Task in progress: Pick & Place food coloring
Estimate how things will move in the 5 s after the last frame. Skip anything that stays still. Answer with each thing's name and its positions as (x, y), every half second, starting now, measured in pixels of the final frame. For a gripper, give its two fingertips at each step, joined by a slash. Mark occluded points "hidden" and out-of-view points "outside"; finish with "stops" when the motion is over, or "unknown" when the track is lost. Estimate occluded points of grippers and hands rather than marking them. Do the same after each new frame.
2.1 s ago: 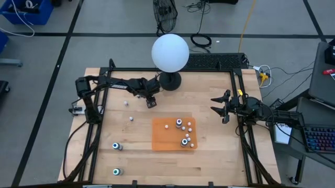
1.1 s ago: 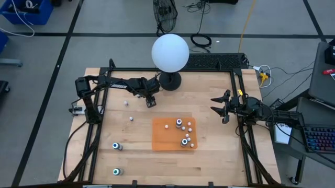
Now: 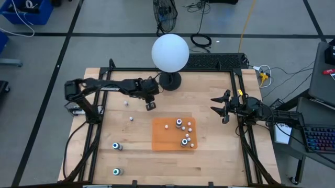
robot's left gripper: (154, 96)/(154, 98) (158, 120)/(158, 122) (161, 128)/(161, 129) (161, 127)/(162, 131) (163, 128)/(163, 132) (147, 106)/(148, 111) (135, 92)/(137, 95) (137, 92)/(140, 96) (136, 92)/(140, 97) (137, 93)/(140, 97) (138, 96)/(139, 97)

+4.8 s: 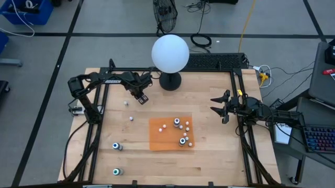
robot's left gripper: (138, 94)/(139, 96) (141, 100)/(142, 101) (153, 119)/(154, 120) (154, 128)/(155, 130) (155, 128)/(156, 131) (153, 124)/(155, 129) (132, 100)/(135, 103) (124, 100)/(130, 102) stops

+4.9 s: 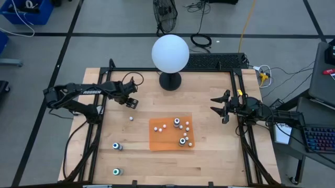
robot's left gripper: (125, 101)/(131, 104) (124, 102)/(129, 105) (125, 102)/(127, 104) (132, 103)/(133, 104) (155, 110)/(156, 112) (165, 123)/(165, 124) (167, 131)/(167, 133) (169, 133)/(169, 135) (167, 127)/(168, 135) (139, 111)/(143, 117) (129, 115)/(134, 119)

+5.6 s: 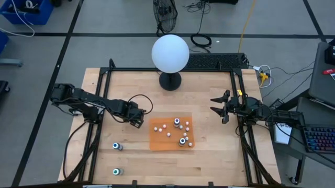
robot's left gripper: (130, 117)/(135, 120) (136, 118)/(137, 119) (149, 118)/(150, 119) (153, 131)/(154, 132) (151, 131)/(151, 132) (150, 130)/(152, 134) (146, 123)/(149, 129) (128, 136)/(133, 140) (116, 143)/(124, 146) (112, 144)/(120, 147) (109, 148)/(118, 151)

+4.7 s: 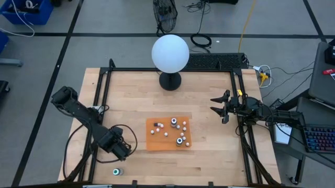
robot's left gripper: (110, 146)/(118, 149) (110, 147)/(119, 150) (111, 150)/(120, 153) (112, 152)/(117, 153) (124, 137)/(128, 139) (146, 126)/(148, 130) (149, 131)/(151, 135) (148, 133)/(150, 137) (148, 132)/(150, 136) (144, 127)/(152, 138) (118, 162)/(128, 174)

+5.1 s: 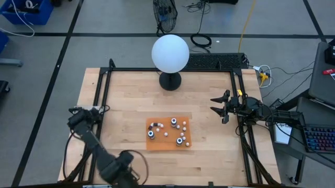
robot's left gripper: (113, 166)/(125, 176) (110, 168)/(124, 174) (116, 172)/(126, 177) (116, 174)/(120, 176) (118, 174)/(119, 175) (122, 175)/(129, 179) (124, 166)/(132, 171) (124, 166)/(132, 170) (129, 166)/(133, 168) (153, 146)/(156, 150) (159, 136)/(162, 140)

